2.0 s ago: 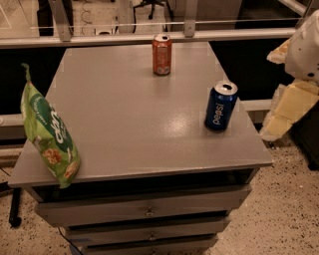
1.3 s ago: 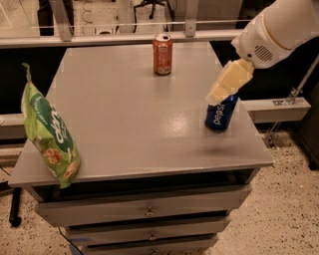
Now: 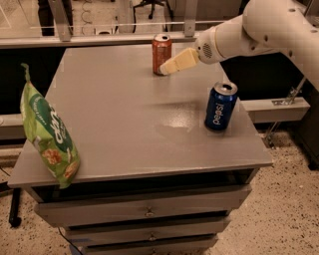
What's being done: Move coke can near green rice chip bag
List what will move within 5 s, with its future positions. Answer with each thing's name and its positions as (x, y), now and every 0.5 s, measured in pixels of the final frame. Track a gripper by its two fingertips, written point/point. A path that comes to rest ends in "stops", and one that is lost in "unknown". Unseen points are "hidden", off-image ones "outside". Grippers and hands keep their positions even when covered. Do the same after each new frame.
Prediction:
red coke can: (162, 55) (162, 55) (162, 55) (162, 55) (162, 55) (162, 55) (162, 55) (162, 55) (162, 54) (157, 55) (142, 59)
robot gripper with yellow fingers: (162, 70)/(196, 37) (162, 71)/(196, 38) (158, 66)/(190, 37) (151, 59)/(181, 36) (146, 57)/(174, 36) (143, 57)/(170, 38) (144, 57)/(166, 41) (148, 57)/(162, 44) (149, 56)/(159, 46) (146, 57)/(153, 48) (132, 61)/(139, 50)

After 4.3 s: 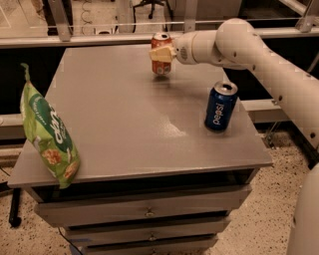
red coke can: (161, 54) (147, 58) (132, 62) (121, 66) (117, 72) (118, 70) (116, 72) (112, 81) (109, 91) (106, 99) (103, 107)
robot gripper with yellow fingers: (151, 55)/(158, 48) (136, 60)/(144, 50) (122, 64)/(130, 52) (111, 69)/(120, 54) (107, 76)/(115, 58) (108, 74)/(116, 56) (107, 77)/(114, 58) (105, 87)/(108, 67) (103, 97)/(103, 76) (101, 106)/(100, 84) (98, 114)/(97, 92)

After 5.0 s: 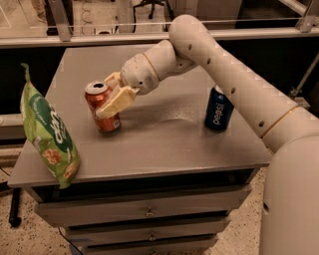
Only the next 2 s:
robot gripper with yellow fingers: (98, 114)/(97, 92) (96, 115)/(95, 92) (105, 121)/(95, 86) (119, 120)/(100, 74) (134, 105)/(115, 58)

